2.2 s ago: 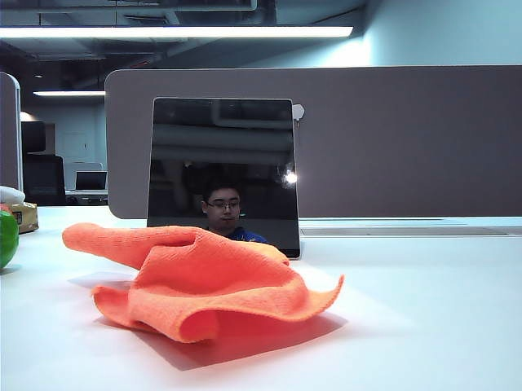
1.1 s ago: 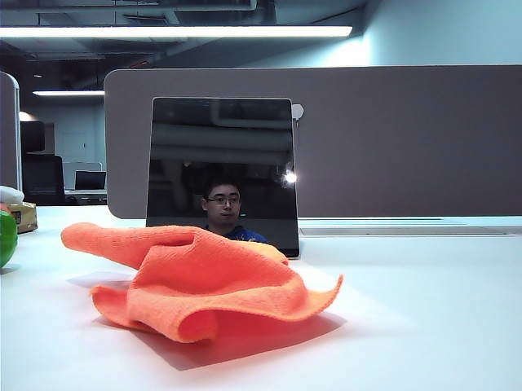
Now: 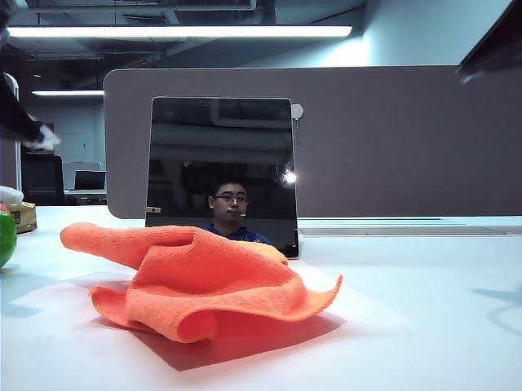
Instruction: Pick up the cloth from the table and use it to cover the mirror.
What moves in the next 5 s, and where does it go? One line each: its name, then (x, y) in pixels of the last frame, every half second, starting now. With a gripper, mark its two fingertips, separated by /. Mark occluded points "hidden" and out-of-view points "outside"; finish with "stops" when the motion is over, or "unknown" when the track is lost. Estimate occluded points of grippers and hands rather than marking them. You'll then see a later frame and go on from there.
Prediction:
orange cloth: (204, 279) (204, 279) (204, 279) (204, 279) (204, 279) (204, 279) (204, 279) (194, 271) (204, 270) (246, 281) (256, 284)
robot's left gripper: (41, 146)/(44, 145) (37, 162)/(56, 156) (38, 161)/(58, 156) (38, 161)/(58, 156) (38, 161)/(58, 156) (38, 161)/(57, 156) (38, 161)/(57, 156) (38, 161)/(57, 156) (57, 196)/(79, 190) (87, 202)/(100, 195) (111, 199)/(124, 184)
robot's right gripper: (452, 78)/(453, 79) (349, 203)/(367, 217) (314, 244)/(338, 264) (306, 236)/(334, 267) (317, 274)/(349, 305) (301, 268)/(328, 296) (304, 289)/(319, 305) (307, 291)/(309, 293) (316, 238)/(317, 240) (366, 274)/(368, 275) (391, 295)/(393, 295)

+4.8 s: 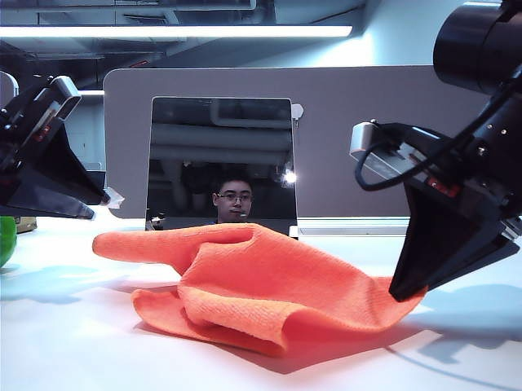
orange cloth: (259, 285) (253, 283) (248, 280) (244, 278) stops
robot's left gripper: (98, 217)/(112, 205) (115, 212)/(127, 196) (115, 226)/(128, 210) (109, 236)/(123, 219) (100, 251)/(115, 234) (93, 257)/(109, 241) (103, 266)/(119, 251) (107, 263)/(122, 248) (110, 267)/(125, 252) (117, 263)/(131, 246) (125, 253)/(126, 252)
robot's right gripper: (391, 296)/(393, 297) (385, 288)/(386, 289) (372, 275)/(374, 276) (359, 260)/(360, 260) stops

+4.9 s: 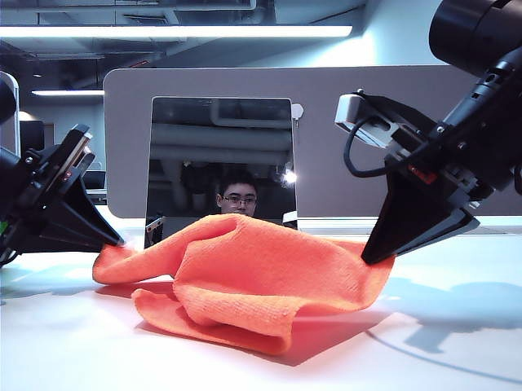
orange cloth: (243, 277) (241, 260) (249, 223) (255, 182) (242, 164) (224, 147) (207, 139) (209, 149) (216, 160) (219, 164) (224, 171)
robot's left gripper: (124, 254)/(127, 251) (141, 226)/(141, 226) (159, 142)/(159, 142) (151, 83)/(152, 83) (140, 31)/(140, 30) (135, 23)/(135, 23) (105, 5)/(105, 4) (96, 24)/(96, 24) (109, 62)/(109, 62) (124, 54)/(124, 54) (129, 71)/(130, 70)
robot's right gripper: (362, 260)/(363, 260) (348, 237)/(349, 237) (321, 168)/(322, 168) (333, 72)/(334, 73) (331, 90)/(332, 90) (322, 63)/(324, 63) (308, 59)/(310, 59) (310, 60)/(311, 60) (315, 69)/(316, 69) (315, 84)/(316, 84) (310, 88)/(312, 88)

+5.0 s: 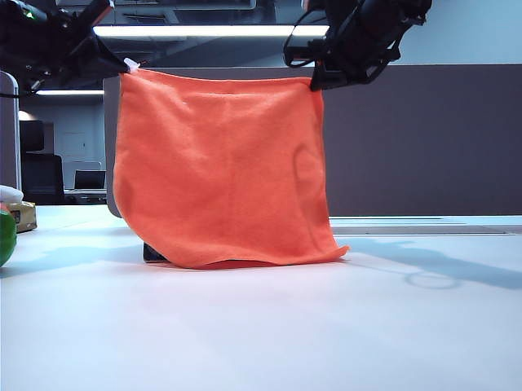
orange cloth: (224, 171) (226, 174) (222, 166) (224, 169) (208, 155) (210, 150) (225, 168) (235, 180) stops
robot's left gripper: (130, 72)/(130, 72) (134, 78)/(134, 78) (134, 61)/(135, 61) (136, 81)/(136, 81) (123, 25)/(124, 25) (128, 25)/(128, 24) (130, 63)/(130, 63) (136, 97)/(136, 97) (137, 111)/(137, 111) (135, 119)/(135, 119) (138, 126)/(139, 126)
robot's right gripper: (310, 90)/(312, 90) (314, 101)/(315, 101) (312, 88)/(314, 88) (309, 89)/(311, 89) (299, 86)/(300, 86) (304, 87)/(305, 86) (318, 88)/(319, 88) (318, 113)/(319, 113) (317, 120)/(318, 120) (316, 130)/(317, 130) (313, 138)/(315, 138)

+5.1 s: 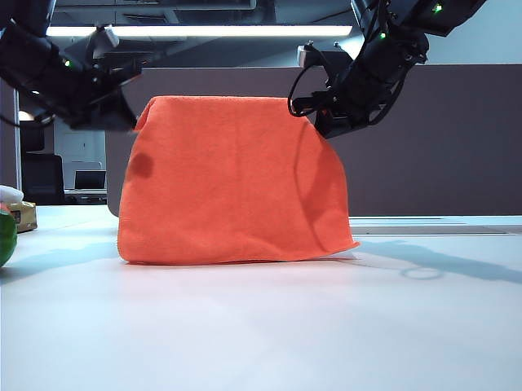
robot's left gripper: (137, 131)/(141, 129) (128, 145)/(142, 140) (127, 145)/(141, 141) (124, 145)/(139, 141) (111, 129)/(126, 125) (110, 124)/(126, 120) (97, 108)/(112, 106) (128, 73)/(142, 66) (140, 73)/(152, 66) (135, 116)/(148, 110) (136, 92)/(147, 87)
robot's right gripper: (314, 141)/(315, 141) (311, 145)/(319, 144) (303, 146)/(327, 144) (313, 126)/(347, 120) (327, 128)/(365, 118) (337, 128)/(377, 116) (329, 128)/(368, 118) (322, 136)/(367, 125) (319, 145)/(364, 135) (320, 149)/(366, 139) (320, 152)/(365, 143)

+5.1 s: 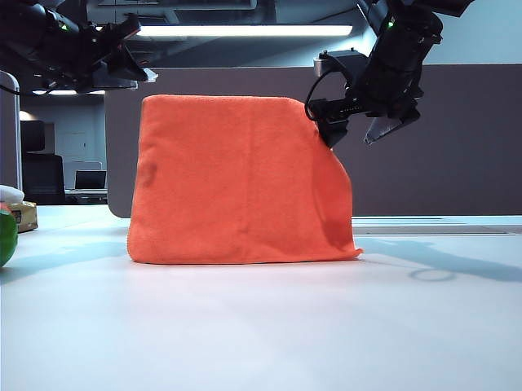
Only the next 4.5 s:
robot's left gripper: (139, 84)/(149, 79) (144, 107)/(154, 102) (145, 109)/(155, 105) (145, 110)/(155, 106) (155, 89)/(165, 84) (159, 95)/(168, 90) (160, 96)/(168, 90) (147, 96)/(156, 91) (105, 45)/(113, 43) outside
robot's right gripper: (320, 152)/(365, 143) (318, 153)/(363, 144) (329, 170)/(374, 160) (334, 175)/(380, 163) (312, 160)/(356, 153) (334, 164)/(380, 150) (387, 146)/(437, 118) (393, 99)/(447, 74) (391, 7)/outside outside

